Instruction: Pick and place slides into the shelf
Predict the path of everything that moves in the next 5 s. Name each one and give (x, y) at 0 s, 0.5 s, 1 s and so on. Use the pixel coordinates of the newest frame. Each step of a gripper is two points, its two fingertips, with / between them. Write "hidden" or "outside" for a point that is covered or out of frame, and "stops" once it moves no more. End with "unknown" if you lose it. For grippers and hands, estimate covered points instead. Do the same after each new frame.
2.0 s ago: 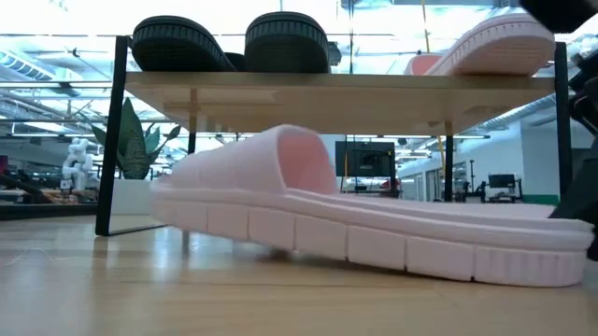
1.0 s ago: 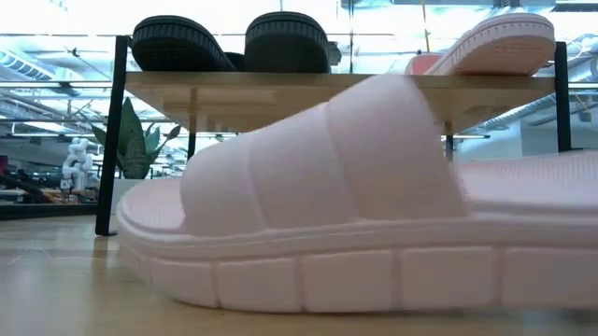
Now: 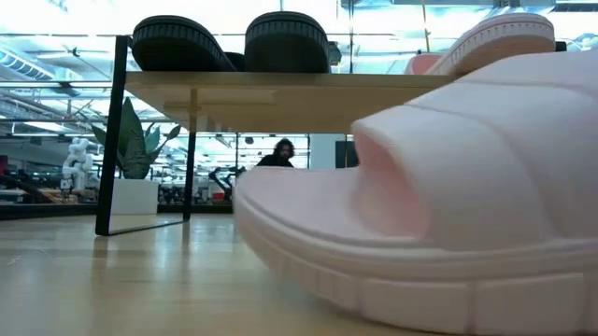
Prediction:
pink slide: (458, 211) (481, 210) (497, 216) (500, 229) (502, 231) (502, 231) (502, 231) (502, 231) (502, 231) (502, 231) (501, 225)

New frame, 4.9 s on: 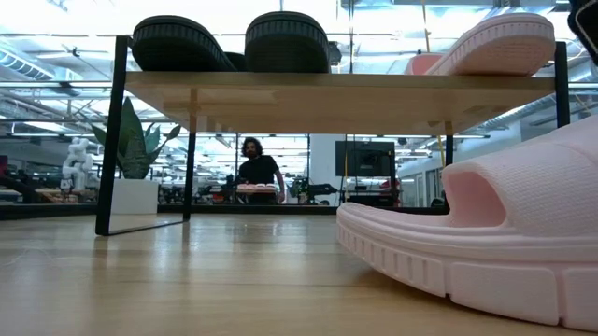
pink slide: (502, 231) (497, 203) (467, 103) hidden hidden hidden hidden hidden hidden hidden hidden

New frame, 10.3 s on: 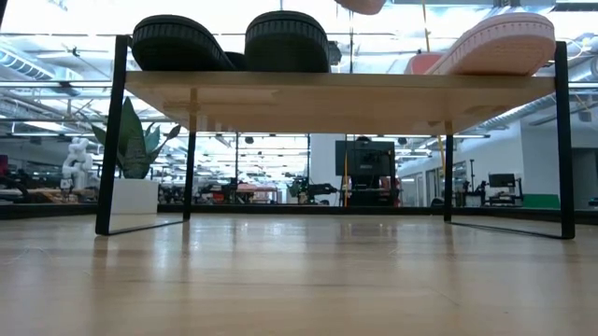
pink slide: (362, 5) (363, 5) (365, 3) (363, 3) (350, 1) hidden hidden hidden hidden (385, 7) (385, 38)
left gripper: outside outside outside outside outside outside outside outside outside (344, 2)/(344, 21) (355, 33)/(353, 54)

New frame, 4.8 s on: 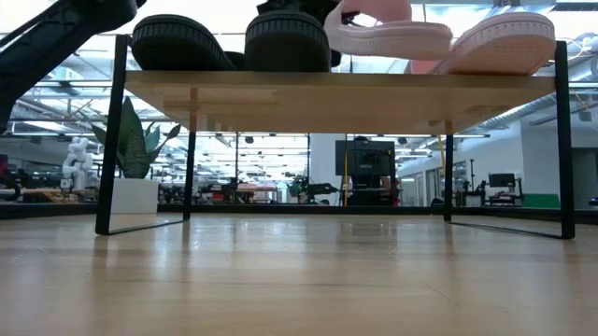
pink slide: (385, 31) (386, 47) (388, 51) (392, 48) (395, 43) (394, 41) (394, 40) (398, 39) (405, 39) (412, 38) (421, 40)
pink slide: (486, 49) (486, 49) (486, 49) (486, 49) (491, 49) (491, 49) (491, 49) (496, 49) (504, 49) (511, 49) (523, 49)
wooden shelf with black legs: (336, 117) (336, 117) (335, 117) (332, 116) (334, 116) (333, 116) (332, 116) (335, 116) (340, 115) (346, 115) (353, 115)
black slide: (184, 47) (184, 46) (182, 46) (181, 46) (185, 45) (183, 44) (181, 43) (184, 43) (190, 42) (197, 41) (205, 40)
black slide: (287, 44) (287, 44) (286, 43) (286, 43) (290, 42) (289, 42) (287, 41) (291, 41) (299, 40) (306, 39) (315, 39)
left gripper: (353, 24)/(351, 47) (357, 43)/(355, 63) (355, 49)/(353, 69) (356, 53)/(354, 72) (359, 56)/(357, 75) (360, 57)/(358, 76) (360, 58)/(359, 76) (364, 57)/(362, 76) (369, 57)/(367, 75) (375, 56)/(373, 75) (381, 53)/(379, 73)

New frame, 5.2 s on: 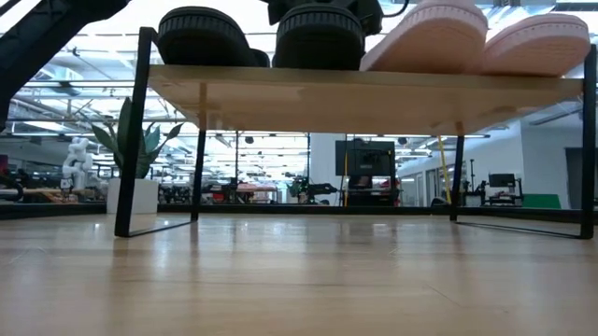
pink slide: (424, 41) (434, 45) (434, 47) (434, 48) (438, 46) (445, 44) (449, 42) (446, 43) (447, 41) (451, 27) (454, 31)
pink slide: (527, 49) (543, 44) (549, 42) (550, 42) (554, 39) (560, 36) (564, 34) (562, 34) (563, 32) (567, 23) (563, 28)
wooden shelf with black legs: (356, 115) (361, 113) (362, 113) (362, 113) (365, 112) (371, 111) (375, 110) (374, 110) (373, 109) stops
black slide: (208, 40) (212, 38) (210, 38) (212, 38) (213, 37) (216, 35) (218, 34) (217, 34) (213, 32) (197, 20) (208, 23)
black slide: (319, 38) (323, 37) (322, 36) (323, 36) (325, 35) (330, 32) (334, 31) (334, 31) (332, 29) (325, 18) (335, 23)
left gripper: (383, 52)/(381, 72) (387, 51)/(385, 71) (387, 51)/(384, 71) (387, 51)/(384, 71) (389, 50)/(386, 70) (392, 47)/(389, 69) (392, 43)/(389, 69) (386, 39)/(381, 71) (374, 38)/(368, 70) (363, 34)/(355, 65) (364, 35)/(355, 67)

